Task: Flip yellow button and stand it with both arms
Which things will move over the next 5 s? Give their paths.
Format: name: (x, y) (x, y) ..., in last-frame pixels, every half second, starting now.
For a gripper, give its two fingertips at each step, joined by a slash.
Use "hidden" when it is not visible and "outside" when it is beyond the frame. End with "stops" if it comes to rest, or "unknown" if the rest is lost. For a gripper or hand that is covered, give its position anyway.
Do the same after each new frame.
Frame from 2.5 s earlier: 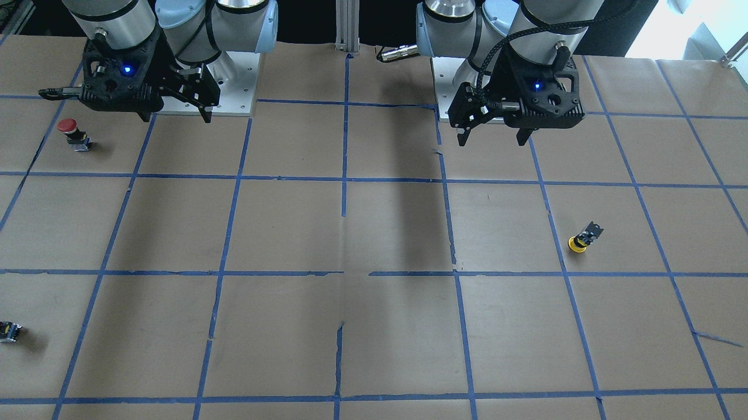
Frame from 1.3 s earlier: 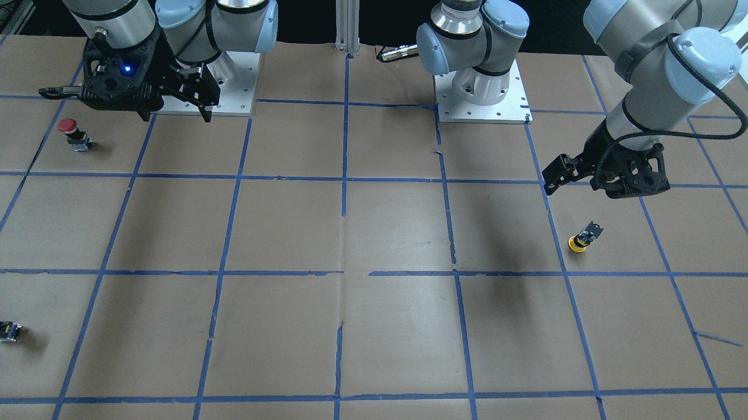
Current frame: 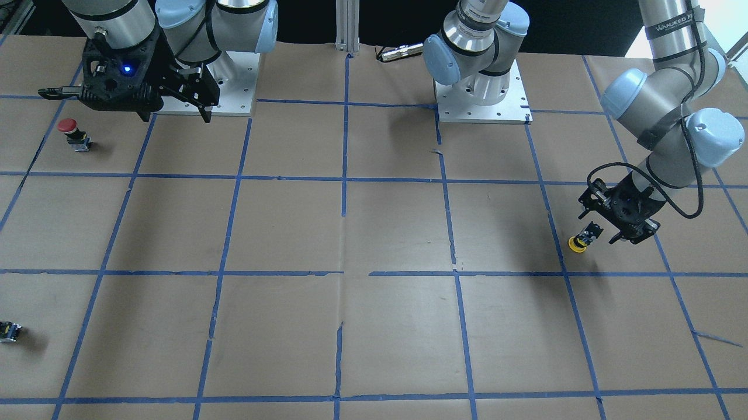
yellow push button: (586, 238) (554, 248) (523, 258) (480, 259) (400, 224) (344, 166) (338, 154) (332, 142) (328, 133) stops
robot's left gripper: (612, 239)/(582, 216) (598, 236)/(586, 226) (576, 252)/(564, 241) (496, 260)/(487, 246) (414, 229)/(408, 212) (360, 178)/(358, 158) (344, 154)/(344, 134) (341, 150)/(341, 130) stops
robot's right gripper: (207, 119)/(152, 119) (207, 119)/(152, 118) (206, 121)/(151, 120) (206, 128)/(152, 123) (228, 162)/(183, 149) (251, 174)/(218, 159) (276, 163)/(249, 148) (306, 156)/(279, 140) (312, 153)/(285, 134) (314, 150)/(295, 136) (313, 147)/(298, 136)

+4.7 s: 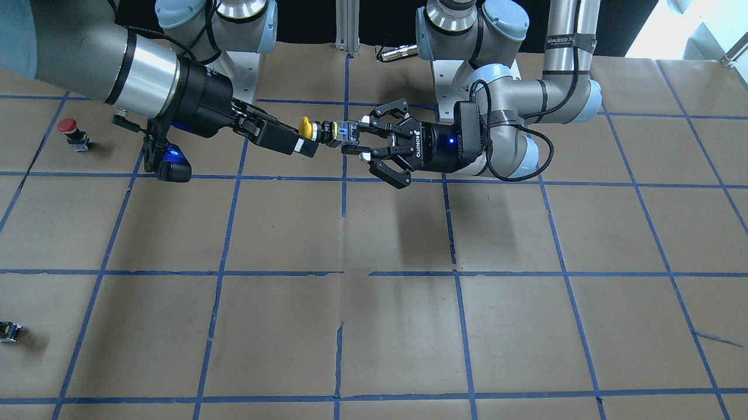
yellow push button: (330, 132) (330, 132) (329, 134) (327, 137) (259, 158) (188, 176) (124, 186) (60, 195) (41, 201) (36, 207) (32, 212)
robot's left gripper: (342, 148)/(342, 127) (342, 148)/(342, 128) (342, 148)/(342, 127) (348, 164)/(348, 113) (342, 170)/(341, 112) (342, 182)/(323, 126) (372, 189)/(329, 156) (460, 166)/(409, 157) (518, 148)/(466, 148) (524, 145)/(472, 146) (528, 147)/(476, 147)
robot's right gripper: (313, 149)/(297, 137) (314, 146)/(299, 135) (314, 144)/(302, 135) (310, 145)/(299, 137) (253, 164)/(241, 156) (169, 178)/(151, 177) (101, 183)/(79, 189) (53, 194)/(31, 203) (21, 191)/outside (22, 207)/(2, 203) (24, 216)/(6, 208)

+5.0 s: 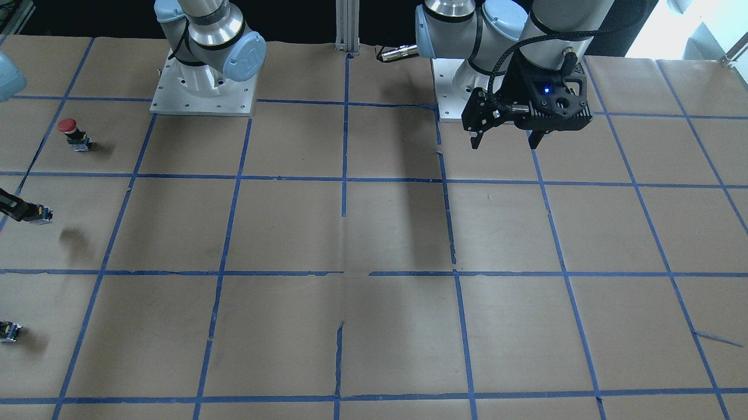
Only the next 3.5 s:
robot's right gripper: (24, 216)/(7, 208) (26, 225)/(9, 216) (28, 231)/(11, 222) (36, 231)/(4, 214) (51, 203)/(8, 184) (117, 152)/(69, 140) (163, 110)/(113, 103) (200, 123)/(148, 116)

